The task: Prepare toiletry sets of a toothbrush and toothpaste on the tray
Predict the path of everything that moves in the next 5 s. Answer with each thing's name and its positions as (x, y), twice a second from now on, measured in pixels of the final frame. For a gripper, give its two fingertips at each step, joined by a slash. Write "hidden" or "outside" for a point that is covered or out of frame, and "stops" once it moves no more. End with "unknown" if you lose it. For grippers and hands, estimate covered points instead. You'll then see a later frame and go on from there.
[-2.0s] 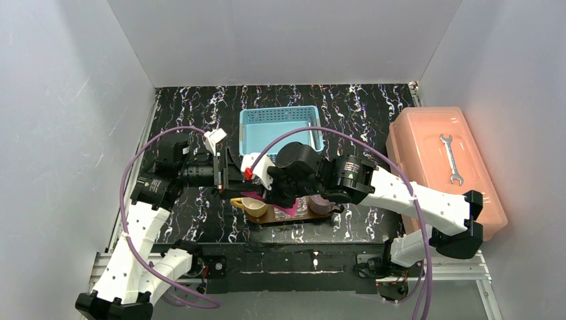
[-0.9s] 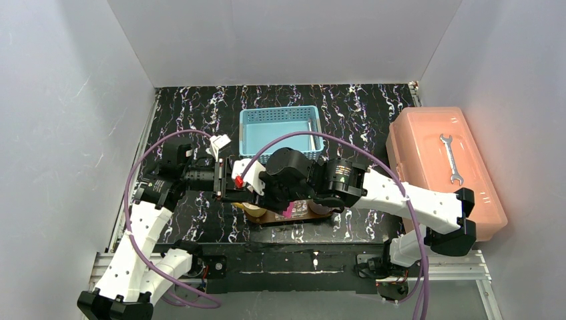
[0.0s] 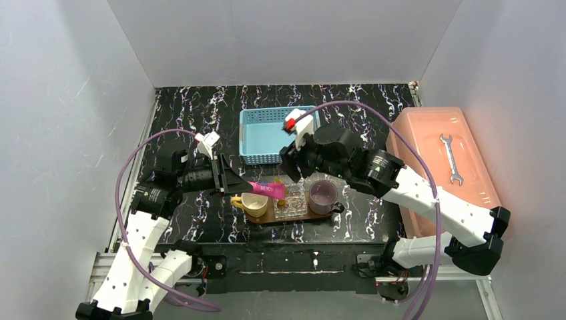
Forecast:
pink toothpaste tube: (268, 189) (268, 177) (271, 168) (272, 163) (272, 164) (272, 167) (272, 171) (275, 166) (296, 158) (310, 173) (304, 177)
robot's left gripper: (249, 188)/(252, 187) (248, 179)/(251, 178) (251, 172)/(253, 170) (253, 168)/(254, 167) (253, 169)/(254, 169) (255, 171)/(255, 170) (255, 171)/(256, 170) (255, 174)/(258, 172) (245, 179)/(256, 179) (235, 185)/(251, 186) (225, 189)/(245, 190)
robot's right gripper: (278, 166)/(291, 152) (289, 154)/(302, 148) (287, 156)/(295, 154) (287, 157)/(290, 156) (285, 156)/(285, 156) (281, 161)/(280, 161) (279, 163)/(279, 163) (281, 167)/(281, 166) (292, 154)/(292, 154) (314, 156)/(314, 156) (311, 168)/(311, 168)

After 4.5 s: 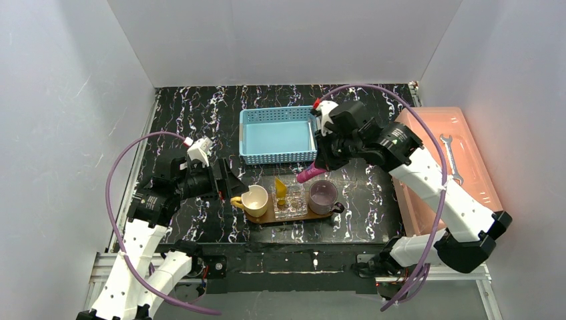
pink toothpaste tube: (310, 172) (304, 176) (298, 180) (293, 184) (294, 188) stops
robot's right gripper: (316, 164)/(317, 163) (305, 172)/(305, 171) (297, 176)/(297, 175) (293, 176)/(294, 176) (292, 180)/(293, 179) (292, 184)/(293, 183) (293, 185)/(293, 185) (292, 186)/(294, 184) (287, 183)/(296, 175) (284, 153)/(297, 144) (290, 138)/(304, 131)

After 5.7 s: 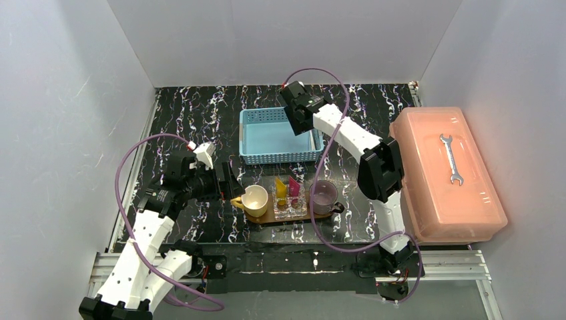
white toothbrush: (311, 136) (311, 136) (311, 136) (311, 136) (313, 131) (315, 127) (307, 133) (299, 139) stops
robot's right gripper: (302, 130)/(317, 124) (312, 125)/(327, 121) (316, 130)/(327, 127) (319, 131)/(322, 130) (321, 124)/(322, 124) (324, 120)/(325, 120) (324, 124)/(325, 123) (323, 132)/(326, 131) (316, 124)/(328, 121) (304, 124)/(316, 121) (294, 136)/(306, 132)

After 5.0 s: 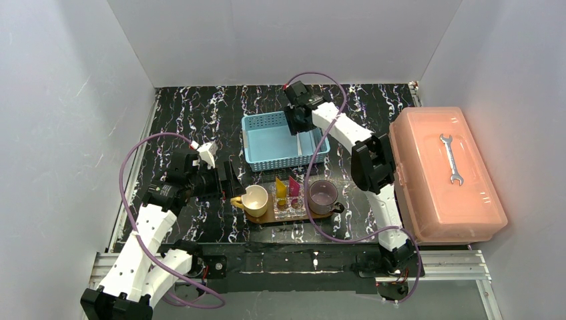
white toothbrush: (298, 141) (298, 141) (298, 141) (297, 141) (296, 140) (295, 134) (292, 123) (289, 110) (280, 124) (262, 133) (245, 142)
robot's left gripper: (224, 192)/(245, 191) (224, 192)/(245, 191) (224, 192)/(245, 191) (224, 192)/(245, 191) (224, 192)/(245, 191) (224, 192)/(245, 191) (224, 191)/(245, 191) (226, 188)/(247, 188) (240, 183)/(254, 185) (247, 182)/(254, 188) (251, 181)/(254, 188)
robot's right gripper: (295, 133)/(306, 129) (293, 138)/(304, 135) (294, 142)/(302, 139) (297, 140)/(297, 140) (296, 140)/(296, 140) (293, 125)/(293, 125) (290, 111)/(290, 111) (290, 110)/(290, 110) (272, 129)/(272, 129) (254, 144)/(254, 144) (238, 145)/(238, 145)

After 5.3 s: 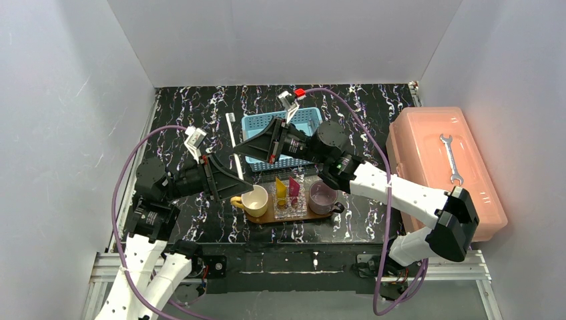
white toothbrush: (235, 147) (235, 150) (237, 156) (241, 166) (247, 176) (252, 189) (253, 196) (254, 196) (253, 197) (256, 198) (275, 196)
robot's left gripper: (251, 182)/(252, 187) (251, 186)/(251, 187) (251, 190)/(251, 191) (251, 201)/(251, 202) (253, 212)/(253, 214) (255, 222)/(255, 224) (255, 225)/(255, 227) (255, 226)/(255, 227) (255, 225)/(255, 227) (254, 217)/(257, 227) (251, 206)/(260, 219)
robot's right gripper: (234, 148)/(234, 148) (235, 149)/(235, 149) (239, 156)/(242, 153) (248, 159)/(256, 147) (258, 159)/(268, 147) (257, 167)/(262, 155) (252, 168)/(255, 162) (252, 169)/(255, 165) (254, 171)/(255, 170) (256, 175)/(257, 174) (278, 171)/(280, 169)

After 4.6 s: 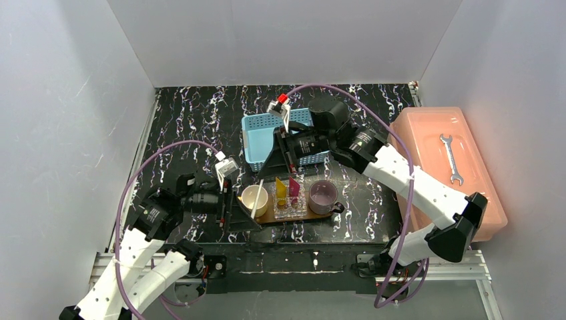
white toothbrush: (257, 199) (280, 195) (295, 198) hidden hidden hidden hidden (297, 201) stops
robot's left gripper: (254, 215)/(258, 226) (250, 204)/(261, 217) (245, 198)/(259, 209) (241, 196)/(257, 207) stops
robot's right gripper: (258, 175)/(259, 174) (283, 170)/(285, 168) (293, 184)/(295, 182) (294, 196)/(296, 193) (293, 189)/(296, 186) (297, 194)/(300, 191) (301, 195)/(304, 193) stops

